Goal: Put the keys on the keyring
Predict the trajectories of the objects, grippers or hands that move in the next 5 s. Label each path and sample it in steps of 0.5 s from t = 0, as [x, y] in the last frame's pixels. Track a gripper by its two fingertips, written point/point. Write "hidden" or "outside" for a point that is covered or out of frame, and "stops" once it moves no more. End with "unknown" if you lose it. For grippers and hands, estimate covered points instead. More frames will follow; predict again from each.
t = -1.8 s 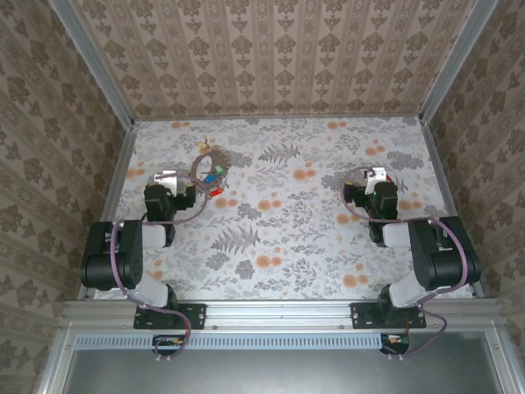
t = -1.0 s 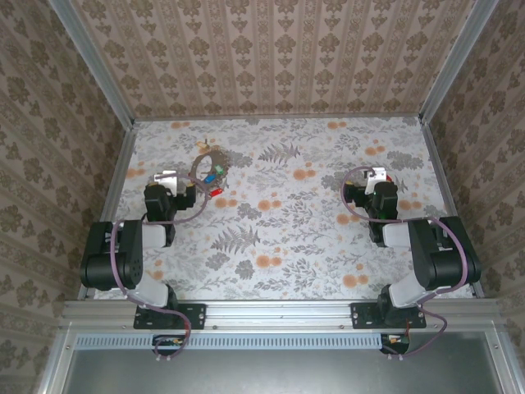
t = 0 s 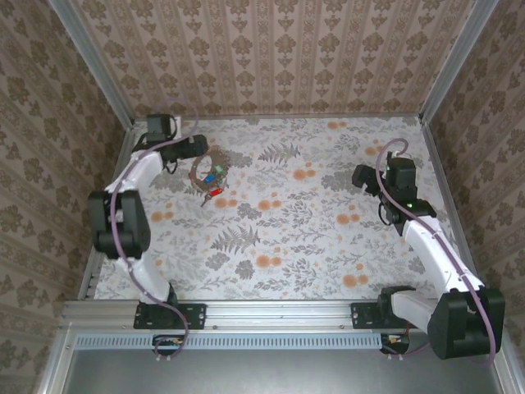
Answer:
metal ring plate with tagged keys: [210, 171] [210, 171] [230, 200] [239, 220] [240, 221] [240, 221] [235, 222] [232, 224] [230, 225] [235, 230] [244, 235]
robot's left gripper: [177, 150]/[202, 145] [211, 172]/[234, 172] [228, 205]/[250, 212] [223, 201]/[245, 211] [190, 207]/[204, 196] [198, 215]/[208, 206] [199, 216]/[208, 207] [204, 219]/[212, 213] [208, 212]/[215, 207] [218, 197]/[226, 193] [229, 182]/[235, 184]
robot's right gripper: [361, 171]/[389, 181] [352, 175]/[380, 185] [365, 171]/[384, 181] [318, 190]/[328, 191] [266, 209]/[267, 200] [256, 200]/[253, 193] [248, 204]/[244, 195] [242, 210]/[240, 205] [240, 205]/[239, 204] [252, 215]/[252, 215] [266, 221]/[266, 221]

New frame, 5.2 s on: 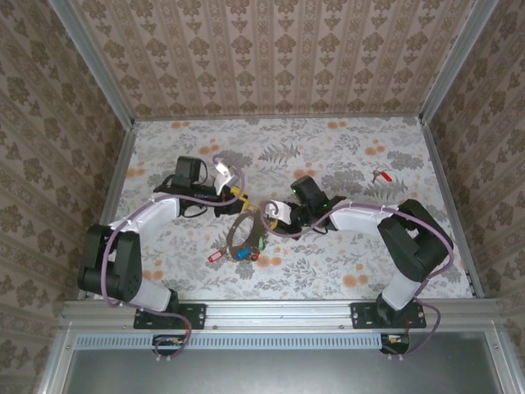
metal ring plate with tagged keys: [247, 236] [251, 243] [253, 245] [253, 245] [253, 245] [259, 243] [260, 243] [259, 244] [259, 245] [260, 248] [260, 251]
robot's left gripper: [246, 198]/[249, 203] [264, 222]/[264, 227] [265, 223]/[265, 229] [264, 219]/[264, 225] [264, 225]/[264, 226] [266, 225]/[266, 226] [267, 228]/[267, 228] [267, 229]/[267, 229] [268, 232]/[268, 232] [270, 234]/[270, 234] [272, 237]/[272, 238]
robot's right gripper: [271, 228]/[271, 227] [269, 226]/[269, 226] [269, 226]/[269, 225] [269, 225]/[269, 225] [272, 230]/[273, 218] [276, 234]/[277, 222] [274, 228]/[275, 223] [275, 229]/[277, 219] [278, 240]/[279, 223] [275, 233]/[276, 223] [274, 223]/[276, 212]

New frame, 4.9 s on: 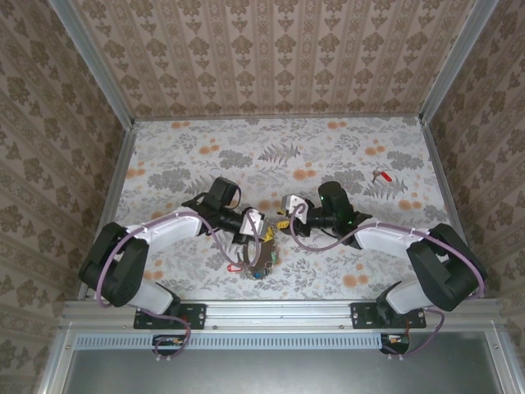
metal ring plate with tagged keys: [260, 251] [262, 250] [263, 249] [264, 247] [266, 245] [267, 245] [267, 244] [267, 243] [268, 236] [267, 235] [266, 231]
robot's left gripper: [271, 237]/[271, 238] [272, 235]/[272, 235] [274, 229]/[274, 230] [274, 228]/[274, 229] [272, 226]/[272, 227] [272, 226]/[272, 227] [272, 226]/[272, 227] [271, 224]/[270, 229] [263, 223]/[263, 229] [264, 226]/[264, 227] [262, 219]/[262, 220]
robot's right gripper: [276, 224]/[278, 213] [296, 194]/[304, 185] [365, 163]/[375, 168] [330, 178]/[338, 179] [289, 226]/[291, 214] [280, 234]/[281, 223] [277, 232]/[277, 225] [275, 227]/[275, 226] [267, 227]/[267, 227] [266, 226]/[266, 225] [275, 231]/[276, 223]

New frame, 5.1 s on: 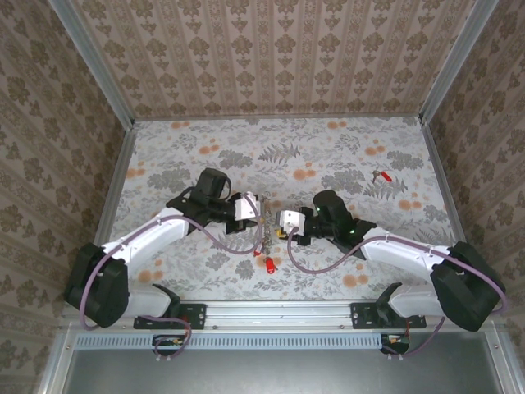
robot's left gripper: [262, 219]/[262, 219] [264, 221]/[264, 221] [267, 221]/[267, 221] [268, 220]/[268, 221] [269, 222]/[269, 223] [269, 224]/[269, 224] stops
robot's right gripper: [276, 230]/[276, 221] [271, 224]/[272, 216] [271, 225]/[272, 216] [280, 215]/[284, 204] [283, 223]/[286, 212] [277, 224]/[280, 211] [272, 214]/[275, 205] [283, 217]/[286, 207] [276, 230]/[277, 221] stops

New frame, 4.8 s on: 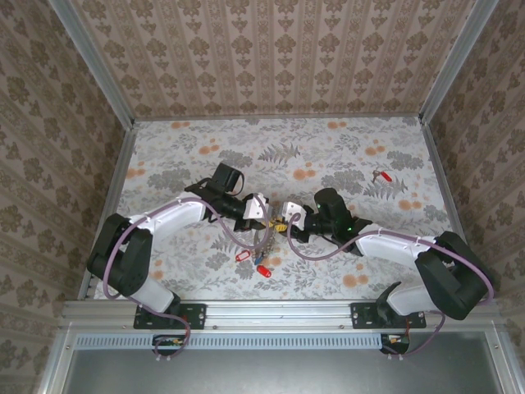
robot's left gripper: [272, 225]/[272, 225] [272, 226]/[272, 226] [272, 227]/[272, 228] [274, 228]/[274, 228] [273, 226]/[273, 226] [266, 219]/[265, 225] [264, 218]/[264, 218] [264, 217]/[264, 217] [266, 219]/[266, 219] [267, 218]/[267, 218] [263, 212]/[263, 221]
robot's right gripper: [275, 227]/[276, 221] [276, 227]/[276, 224] [280, 232]/[281, 224] [278, 232]/[280, 224] [276, 224]/[276, 224] [269, 216]/[269, 216] [269, 220]/[270, 216] [276, 222]/[277, 214] [272, 218]/[273, 211] stops

